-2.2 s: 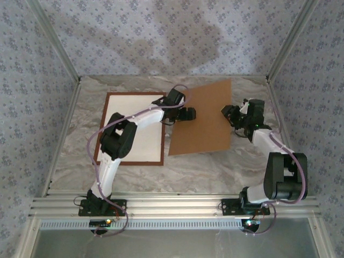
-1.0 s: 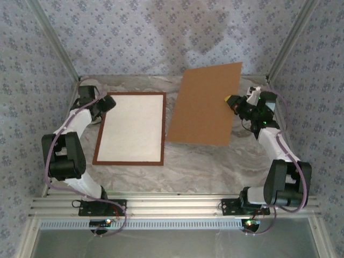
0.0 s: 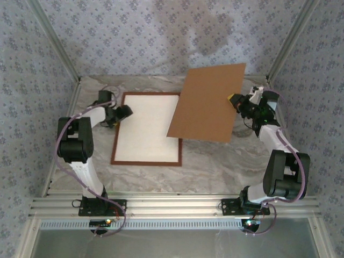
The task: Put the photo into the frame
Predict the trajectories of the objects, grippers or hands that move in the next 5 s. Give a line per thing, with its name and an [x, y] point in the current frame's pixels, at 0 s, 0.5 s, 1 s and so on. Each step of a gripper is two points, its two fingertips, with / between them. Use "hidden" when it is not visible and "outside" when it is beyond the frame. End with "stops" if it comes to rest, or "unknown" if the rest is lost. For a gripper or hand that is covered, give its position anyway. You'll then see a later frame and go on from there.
brown backing board: [207, 103] [191, 113] [177, 122] [176, 121] [174, 122] [173, 124] stops
wooden picture frame: [149, 127] [164, 128] [177, 128] [176, 127] [174, 127] stops
robot's left gripper: [118, 122]/[130, 114] [130, 117]/[142, 110] [120, 118]/[132, 110] [120, 118]/[132, 110] [122, 118]/[134, 110] [134, 121]/[146, 114] [140, 120]/[152, 114] stops
robot's right gripper: [228, 97]/[228, 97] [208, 102]/[208, 103] [196, 112]/[196, 112] [196, 112]/[196, 112] [193, 113]/[194, 114] [189, 118]/[194, 123] [186, 119]/[196, 123] [190, 120]/[201, 125] [195, 116]/[205, 121] [193, 112]/[204, 115] [191, 116]/[202, 118]

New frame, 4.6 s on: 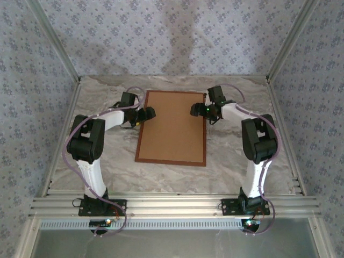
robot's left gripper: [142, 121]/[154, 115] [142, 121]/[154, 115] [140, 124]/[152, 118] [138, 127]/[150, 121] [138, 127]/[150, 121] [137, 127]/[149, 121] [136, 127]/[149, 122] [133, 111]/[146, 106] [137, 110]/[150, 105] [144, 109]/[156, 104] [148, 102]/[160, 99]
robot's right gripper: [193, 112]/[204, 115] [191, 116]/[202, 118] [191, 118]/[200, 121] [189, 119]/[198, 122] [189, 119]/[198, 121] [189, 118]/[198, 121] [190, 112]/[201, 114] [190, 101]/[200, 103] [189, 103]/[198, 105] [186, 106]/[193, 109] [196, 108]/[205, 110]

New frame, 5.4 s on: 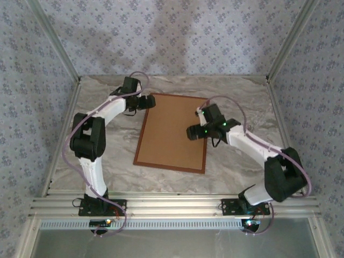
robot's left gripper: [139, 107]/[153, 104] [141, 111]/[153, 108] [143, 110]/[155, 107] [144, 110]/[156, 107] [145, 111]/[157, 108] [145, 112]/[157, 108] [145, 113]/[157, 109] [143, 113]/[155, 109] stops
robot's right gripper: [191, 133]/[205, 129] [192, 166]/[209, 158] [193, 172]/[210, 164] [193, 171]/[207, 166] [193, 167]/[205, 165] [193, 166]/[204, 165] [191, 164]/[205, 164] [197, 122]/[211, 125] [196, 109]/[207, 112] [195, 109]/[205, 112] [195, 109]/[203, 112]

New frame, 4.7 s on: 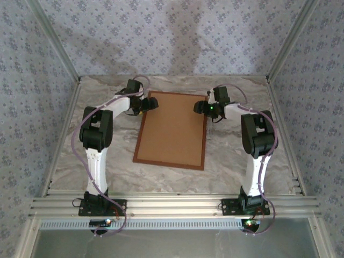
brown backing board: [174, 128] [173, 130] [168, 132] stops
wooden picture frame: [174, 129] [173, 130] [168, 132] stops
robot's left gripper: [144, 111]/[156, 107] [145, 111]/[157, 107] [146, 107]/[158, 103] [140, 97]/[153, 95] [127, 121]/[141, 117] [120, 144]/[135, 139] [117, 150]/[132, 145] [121, 161]/[135, 155] stops
robot's right gripper: [195, 109]/[204, 112] [195, 110]/[203, 113] [194, 120]/[202, 124] [201, 115]/[214, 118] [188, 102]/[201, 100] [183, 106]/[195, 103] [183, 108]/[194, 105] [183, 108]/[193, 105] [182, 111]/[191, 108] [180, 110]/[190, 108] [166, 98]/[176, 95]

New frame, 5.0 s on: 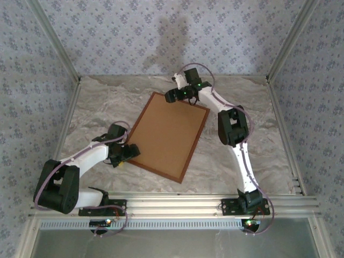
brown backing board: [166, 133] [165, 133] [165, 133] [166, 134] [167, 135] [170, 135] [176, 130] [180, 122] [180, 122] [176, 127] [171, 134]
wooden picture frame: [166, 133] [165, 134] [165, 134] [166, 134] [167, 135] [170, 136] [176, 130] [180, 123] [180, 123] [176, 128] [171, 134]
robot's left gripper: [123, 162]/[137, 155] [123, 162]/[137, 154] [123, 162]/[137, 154] [123, 162]/[137, 155] [123, 162]/[137, 155] [124, 160]/[138, 153] [128, 148]/[142, 141] [126, 123]/[139, 116] [134, 124]/[145, 117] [129, 127]/[141, 121] [115, 132]/[128, 125]
robot's right gripper: [166, 98]/[176, 95] [164, 96]/[174, 96] [166, 98]/[175, 99] [167, 100]/[175, 100] [169, 102]/[177, 102] [171, 111]/[178, 110] [185, 103]/[193, 104] [199, 94]/[214, 96] [210, 102]/[223, 106] [209, 116]/[221, 121] [205, 118]/[219, 120]

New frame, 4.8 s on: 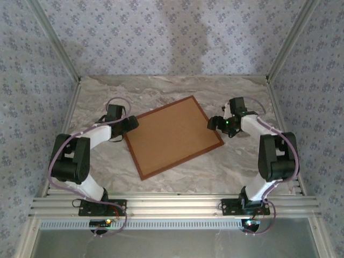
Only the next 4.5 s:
brown backing board: [171, 134] [171, 134] [171, 134] [170, 135] [168, 137] [168, 137] [169, 138] [169, 140] [170, 142] [171, 142]
wooden picture frame: [171, 134] [171, 134] [171, 134] [170, 135] [168, 138] [168, 138] [169, 139] [169, 141] [170, 143] [171, 143]
robot's right gripper: [209, 127]/[222, 131] [195, 105]/[208, 105] [189, 105]/[200, 105] [188, 107]/[197, 107] [188, 110]/[195, 110] [189, 110]/[196, 110] [188, 111]/[196, 111] [186, 116]/[196, 113] [188, 120]/[201, 116] [201, 118]/[213, 118]

